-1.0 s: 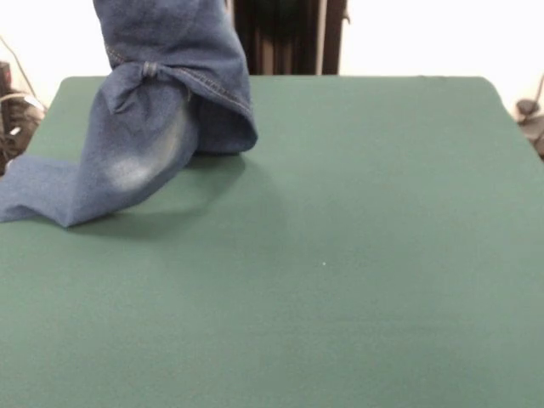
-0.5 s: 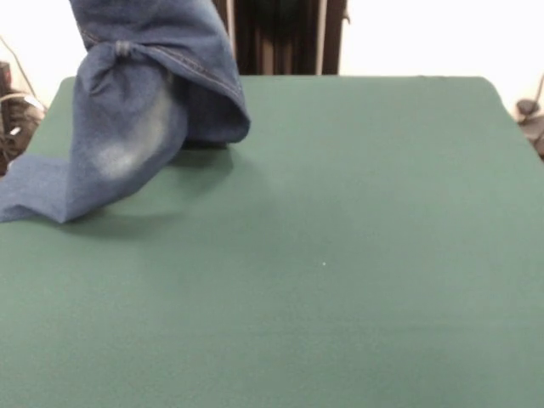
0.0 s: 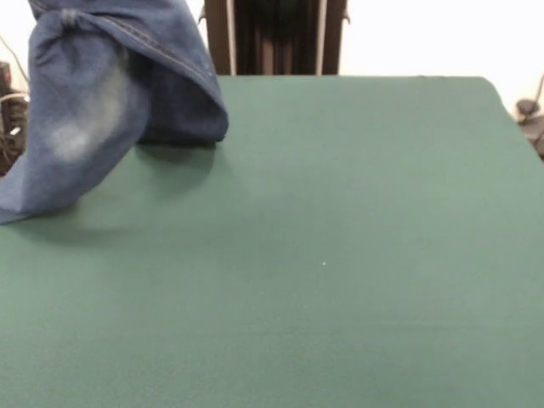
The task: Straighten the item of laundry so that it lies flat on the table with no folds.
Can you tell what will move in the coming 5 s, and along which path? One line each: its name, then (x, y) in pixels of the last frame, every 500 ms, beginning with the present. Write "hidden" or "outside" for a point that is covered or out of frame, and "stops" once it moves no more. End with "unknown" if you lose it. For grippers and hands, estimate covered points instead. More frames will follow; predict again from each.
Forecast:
blue denim jeans: (106, 72) (89, 65) (90, 69) (123, 132) (126, 169) stops

